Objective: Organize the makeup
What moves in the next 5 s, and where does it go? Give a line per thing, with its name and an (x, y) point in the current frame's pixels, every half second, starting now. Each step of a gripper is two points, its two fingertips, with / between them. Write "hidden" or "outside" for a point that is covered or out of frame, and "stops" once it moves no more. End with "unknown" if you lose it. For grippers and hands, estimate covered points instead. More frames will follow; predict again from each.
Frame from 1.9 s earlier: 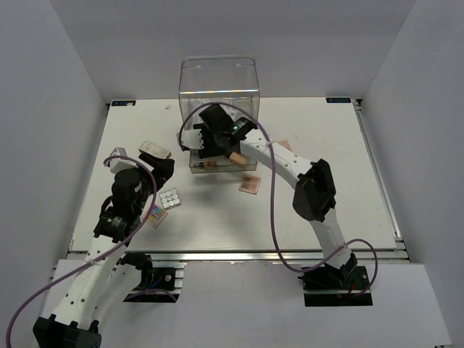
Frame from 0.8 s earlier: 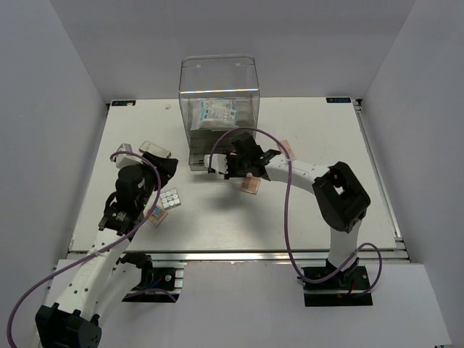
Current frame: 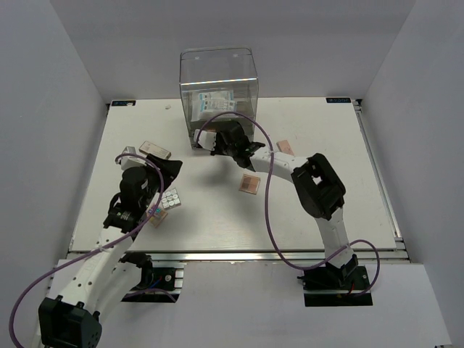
robot's left gripper: (171, 170)/(180, 161) (181, 172)/(188, 162) (193, 172)/(198, 162) (208, 159)/(212, 149) (211, 160)/(214, 150) (211, 161)/(215, 151) (214, 159)/(217, 149) (217, 155)/(221, 146) (224, 153)/(227, 146) (225, 148)/(227, 143) (225, 143)/(225, 142)
robot's right gripper: (222, 141)/(222, 139) (230, 139)/(233, 129) (240, 126)/(251, 111) (251, 103)/(265, 99) (257, 95)/(263, 94) (258, 92)/(260, 92) (262, 98)/(262, 98) (259, 110)/(264, 108) (257, 116)/(270, 109) (262, 147)/(278, 130) (265, 150)/(280, 133)

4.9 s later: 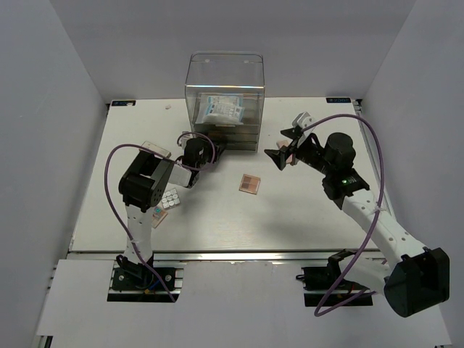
lower clear drawer: (225, 141) (225, 142) (226, 153) stops
square brown eyeshadow palette: (249, 184) (249, 184) (249, 184) (249, 184) (249, 184) (249, 185) (251, 190) (242, 173) (235, 149) (236, 147) (235, 155)
robot's left gripper: (224, 144)/(225, 141) (225, 146)/(225, 144) (227, 161)/(228, 158) (219, 162)/(224, 150) (170, 162)/(178, 147) (163, 184)/(173, 167) (159, 182)/(172, 166) (146, 175)/(161, 157) (144, 179)/(160, 162) stops
robot's right gripper: (265, 149)/(280, 131) (266, 152)/(281, 136) (261, 178)/(272, 161) (254, 196)/(262, 178) (245, 187)/(252, 170) (243, 195)/(250, 177) (244, 195)/(249, 180) (237, 186)/(241, 169) (232, 148)/(242, 132) (235, 149)/(245, 134) (235, 159)/(243, 144)

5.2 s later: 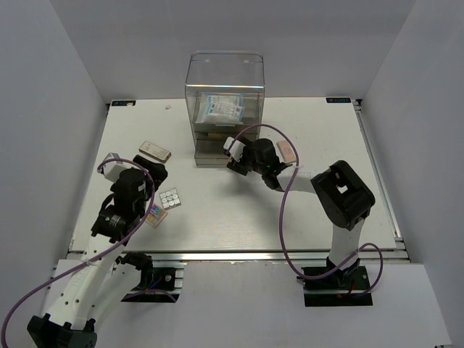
square brown eyeshadow palette: (236, 157) (236, 151) (236, 149) hidden hidden hidden (241, 165) stops
robot's right gripper: (234, 162)/(241, 147) (233, 160)/(241, 144) (236, 147)/(246, 133) (235, 153)/(243, 139) (230, 160)/(236, 144) (233, 163)/(240, 148) (236, 171)/(244, 153) (250, 154)/(260, 135) (275, 160)/(292, 154) (280, 154)/(297, 148) (281, 155)/(294, 150)

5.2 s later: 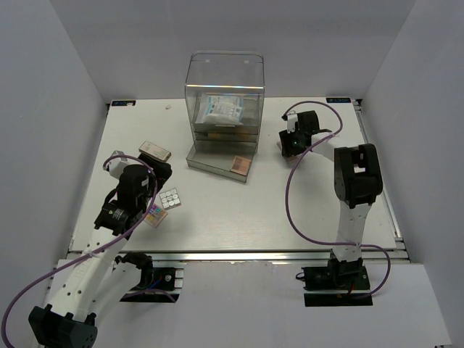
pink rectangular compact: (287, 152) (280, 160) (237, 171) (232, 155) (231, 158) (231, 162) stops
long rose-gold palette: (155, 152) (155, 152) (155, 152) (155, 152) (155, 152) (155, 152) (155, 152) (154, 152) (157, 157) (170, 164) (211, 158)
robot's left gripper: (153, 182)/(168, 165) (155, 181)/(169, 163) (159, 181)/(175, 164) (157, 179)/(172, 162) (162, 162)/(176, 143) (157, 166)/(169, 149) (154, 163)/(167, 147) (154, 161)/(161, 152) (154, 169)/(163, 160) (166, 171)/(173, 160) (215, 161)/(222, 151)
robot's right gripper: (284, 154)/(293, 151) (282, 164)/(289, 157) (240, 177)/(240, 165) (232, 160)/(234, 149) (238, 163)/(244, 143) (248, 158)/(257, 143) (253, 166)/(262, 151) stops

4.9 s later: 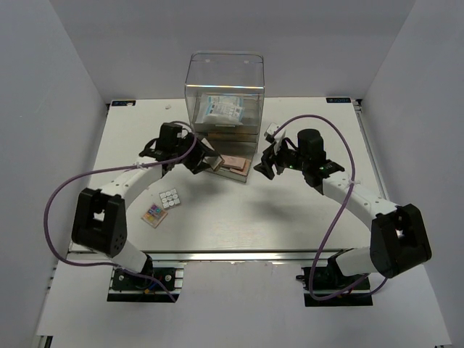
long rose-gold palette: (210, 157) (218, 159) (227, 155) (236, 151) stops
robot's left gripper: (210, 165)/(217, 154) (219, 168)/(227, 158) (228, 161)/(234, 149) (234, 154)/(237, 143) (226, 141)/(226, 141) (139, 168)/(152, 151) (123, 198)/(139, 180) (124, 205)/(141, 187) (125, 206)/(142, 188) (133, 210)/(147, 191) (139, 216)/(151, 196)
robot's right gripper: (254, 167)/(263, 152) (259, 165)/(268, 151) (259, 166)/(269, 152) (261, 167)/(271, 153) (253, 176)/(256, 163) (202, 209)/(198, 188) (165, 205)/(160, 185) (165, 209)/(161, 190) (169, 208)/(164, 189) (174, 208)/(167, 190) (180, 208)/(172, 190)

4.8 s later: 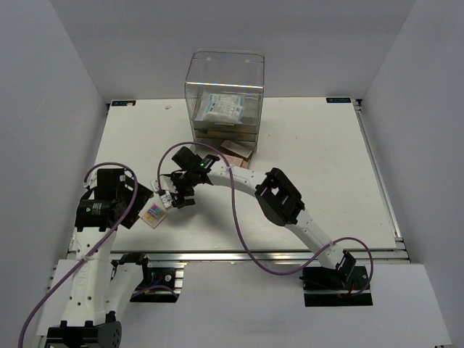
clear palette with nine white pans: (170, 198) (171, 196) (171, 195) (171, 195) (171, 195) (172, 195) (191, 164) (203, 147) (203, 154) stops
robot's left gripper: (138, 215)/(151, 195) (139, 213)/(151, 195) (154, 204)/(169, 191) (163, 204)/(181, 190) (161, 200)/(178, 188) (162, 198)/(178, 189) (183, 157)/(198, 146) (195, 151)/(210, 142) (191, 147)/(210, 137) (165, 173)/(185, 160) (149, 220)/(166, 203)
robot's right gripper: (179, 208)/(171, 191) (185, 211)/(182, 192) (199, 186)/(202, 162) (216, 187)/(221, 166) (222, 190)/(227, 170) (223, 189)/(229, 168) (231, 174)/(239, 154) (234, 173)/(243, 153) (235, 182)/(242, 161) (237, 184)/(242, 163) (236, 187)/(241, 166)

